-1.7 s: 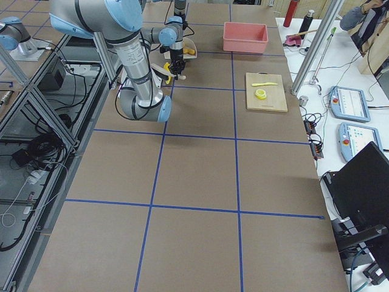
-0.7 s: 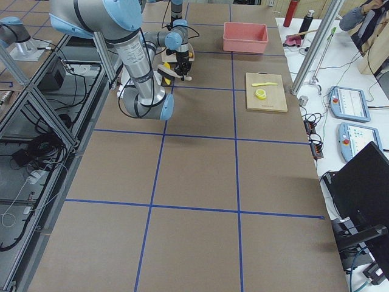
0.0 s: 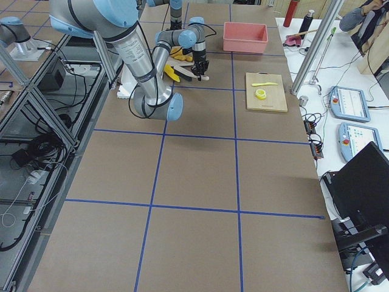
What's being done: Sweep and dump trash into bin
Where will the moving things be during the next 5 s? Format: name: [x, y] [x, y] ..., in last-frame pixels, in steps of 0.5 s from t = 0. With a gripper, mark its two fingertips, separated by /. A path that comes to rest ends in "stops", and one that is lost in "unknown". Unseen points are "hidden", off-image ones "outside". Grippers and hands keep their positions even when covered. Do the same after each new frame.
beige hand brush: [188, 74] [187, 76] [186, 79] [185, 81] [185, 81] [185, 81] [186, 78] [188, 77] [189, 82] [184, 84] [180, 87]
brown toy potato: [176, 53] [176, 54] [176, 56] [176, 57] [175, 57] [175, 57] [175, 57] [176, 58] [177, 59] stops
robot's right gripper: [199, 81]/[202, 79] [206, 79]/[209, 78] [202, 86]/[205, 84] [198, 88]/[200, 87] [196, 88]/[198, 86] [198, 86]/[200, 85] [199, 84]/[201, 82] [202, 80]/[204, 78] [204, 87]/[206, 85] [200, 91]/[202, 89] [195, 91]/[196, 89]

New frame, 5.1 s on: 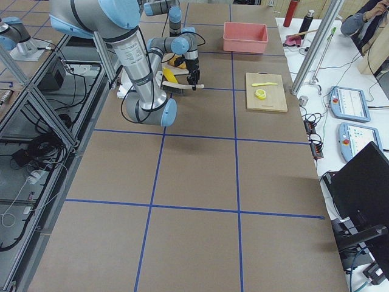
beige hand brush: [179, 88] [182, 80] [184, 74] [186, 69] [187, 64] [193, 61] [204, 63] [217, 71] [231, 79] [243, 86] [249, 92]
beige dustpan: [177, 63] [178, 63] [178, 63] [178, 64] [179, 64] [179, 64] [180, 65] [183, 66] [185, 68] [188, 68] [199, 60]
yellow toy corn cob: [170, 76] [172, 72] [174, 71] [177, 71] [180, 71] hidden hidden hidden hidden [187, 71] [202, 64]
tan toy ginger root: [184, 66] [184, 67] [184, 67] [185, 67] [185, 67] hidden hidden hidden hidden [196, 71] [207, 61]
brown toy potato: [176, 61] [176, 61] hidden hidden hidden hidden [180, 60] [181, 62] [182, 64] [185, 65] [195, 58]
robot's left gripper: [177, 49]/[173, 49] [177, 50]/[173, 50] [177, 50]/[173, 50] [177, 50]/[173, 50] [178, 51]/[173, 51] [178, 52]/[174, 52] [178, 53]/[174, 53] [180, 55]/[176, 55] [183, 56]/[178, 57] [185, 56]/[180, 57] [190, 53]/[186, 54]
robot's right gripper: [194, 91]/[196, 89] [197, 84]/[198, 82] [199, 75]/[200, 73] [199, 68]/[200, 67] [199, 66]/[201, 65] [206, 63]/[208, 62] [217, 65]/[219, 64] [234, 69]/[237, 68] [244, 85]/[249, 84] [236, 93]/[240, 94] [229, 92]/[231, 95]

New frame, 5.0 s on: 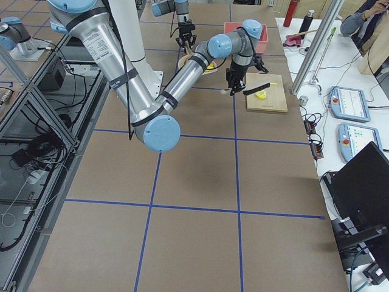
beige hand brush: [250, 89] [239, 111] [227, 122] [215, 125] [202, 129] [196, 132] [195, 134] [192, 134] stops
beige dustpan: [197, 62] [213, 46] [224, 32] [230, 20] [237, 7] [237, 4] [234, 7] [234, 9] [235, 10] [237, 12] [240, 13]
yellow toy corn cob: [201, 66] [216, 48] [226, 34] [233, 22] [240, 10] [241, 7] [237, 10] [238, 13] [239, 16] hidden hidden
tan toy ginger root: [206, 63] [221, 44] [230, 29] [236, 17] [242, 5] [242, 2] [239, 4] [239, 7] [240, 10] [246, 22] [252, 34]
brown toy potato: [193, 60] [208, 43] [217, 29] [223, 18] [230, 6] [230, 3] [227, 5] [228, 8] [229, 10] hidden hidden
robot's left gripper: [190, 53]/[185, 54] [200, 40]/[196, 42] [214, 21]/[211, 23] [217, 12]/[214, 14] [219, 2]/[217, 4] outside/[217, 2] outside/[215, 2] outside/[214, 2] outside/[217, 2] outside/[225, 1] outside/[226, 2]
robot's right gripper: [229, 92]/[232, 95] [222, 102]/[222, 106] [204, 121]/[203, 125] [189, 133]/[188, 137] [180, 127]/[180, 131] [175, 128]/[175, 132] [175, 130]/[174, 134] [176, 131]/[175, 136] [176, 129]/[175, 136] [183, 126]/[181, 139] [189, 141]/[190, 156]

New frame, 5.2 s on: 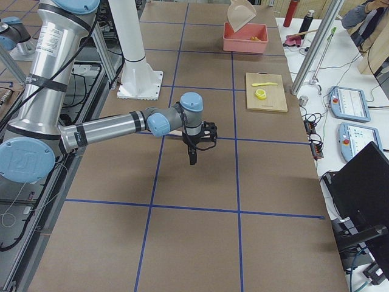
beige dustpan: [241, 13] [239, 10] [241, 2] [232, 15] [221, 34] [215, 46] [208, 56] [202, 67] stops
robot's left gripper: outside/[226, 0] outside outside outside [226, 17]/[221, 17] [216, 39]/[212, 38] [210, 53]/[206, 52] [209, 55]/[205, 53] [210, 55]/[205, 54] [215, 53]/[203, 50] [224, 41]/[212, 42]
robot's right gripper: [190, 148]/[192, 164] [194, 175]/[193, 192] [197, 185]/[194, 205] [200, 186]/[197, 207] [200, 184]/[198, 205] stops

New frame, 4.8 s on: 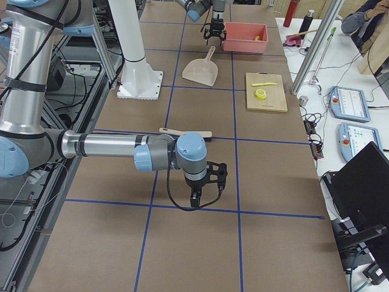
robot's left gripper: [219, 47]/[207, 46] [234, 28]/[223, 30] [238, 7]/[230, 12] outside outside outside outside stops

